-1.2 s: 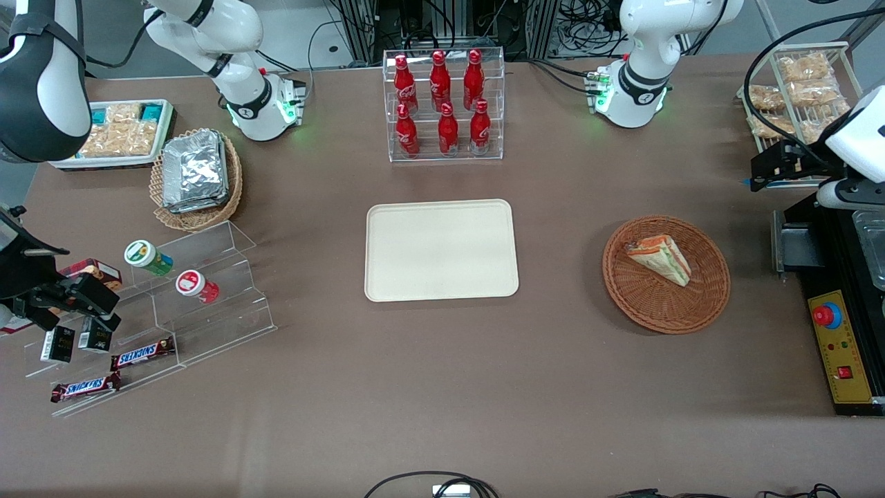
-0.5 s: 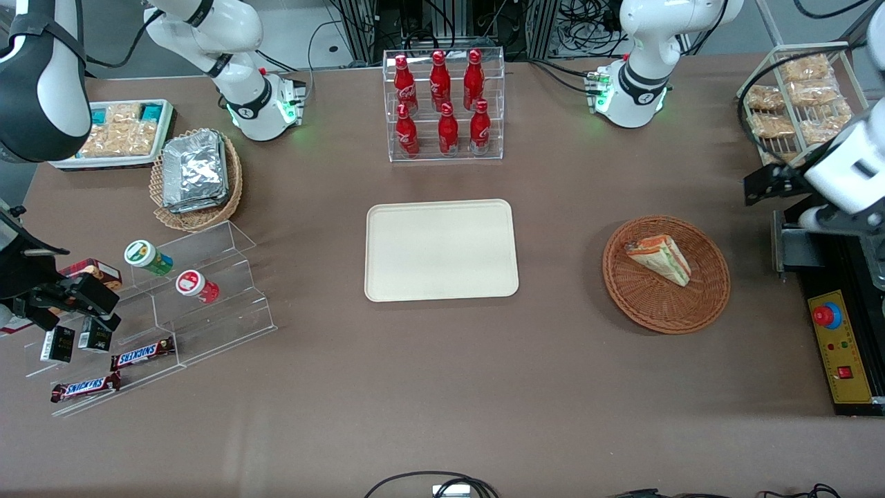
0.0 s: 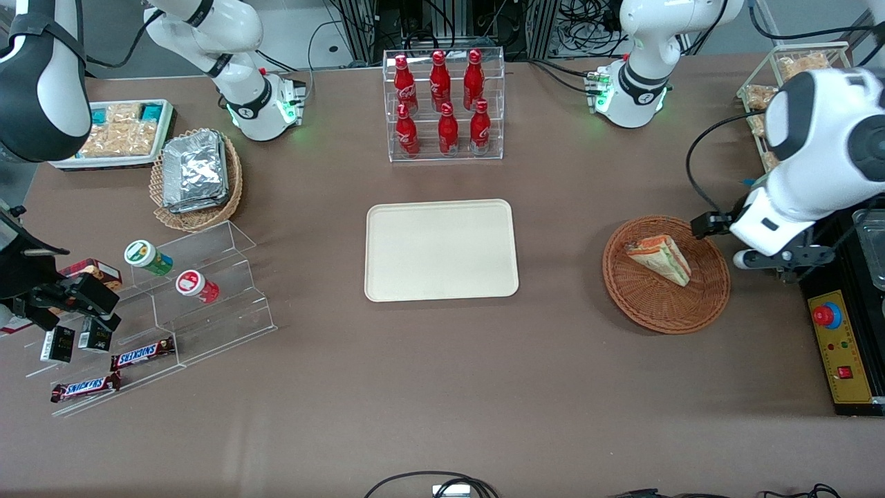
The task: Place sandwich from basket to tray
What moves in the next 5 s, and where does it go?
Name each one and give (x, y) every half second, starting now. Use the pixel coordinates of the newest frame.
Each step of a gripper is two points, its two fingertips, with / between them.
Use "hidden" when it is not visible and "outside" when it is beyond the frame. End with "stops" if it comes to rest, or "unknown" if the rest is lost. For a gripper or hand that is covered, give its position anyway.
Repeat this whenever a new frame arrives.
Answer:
wrapped triangular sandwich: (661, 257) (661, 257) (661, 257) (661, 257) (661, 257) (661, 257) (645, 259) (629, 261) (612, 263) (570, 256) (526, 249)
gripper: (699, 235)/(748, 231) (675, 249)/(713, 233) (659, 264)/(689, 242) (651, 266)/(678, 242) (644, 264)/(668, 241) (647, 263)/(665, 246) (653, 258)/(662, 250) (664, 256)/(670, 251) (608, 254)/(616, 250) (542, 234)/(550, 232) (504, 225)/(512, 225)

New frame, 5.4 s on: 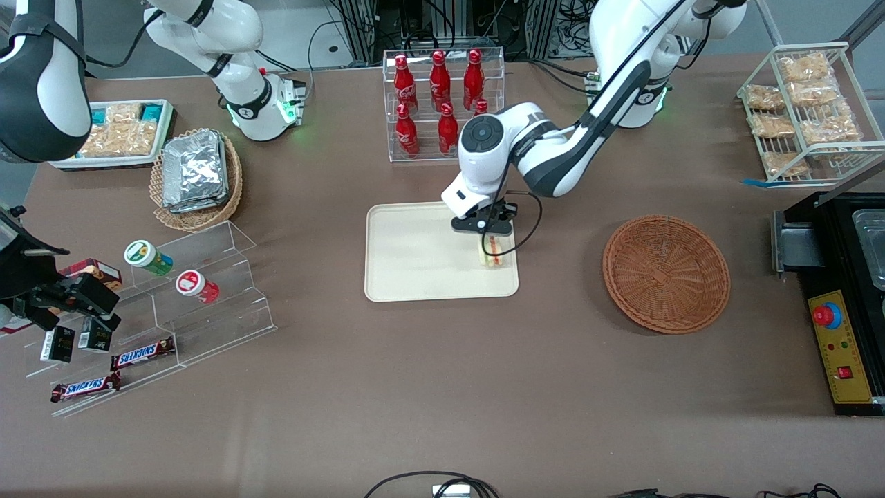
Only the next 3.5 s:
wrapped triangular sandwich: (494, 243) (477, 241) stops
gripper: (484, 225)/(491, 226) (470, 226)/(477, 227) (470, 227)/(478, 228) (456, 226)/(486, 229) (467, 254)/(504, 249) (532, 285)/(570, 269) (581, 292)/(619, 271) (656, 271)/(703, 254)

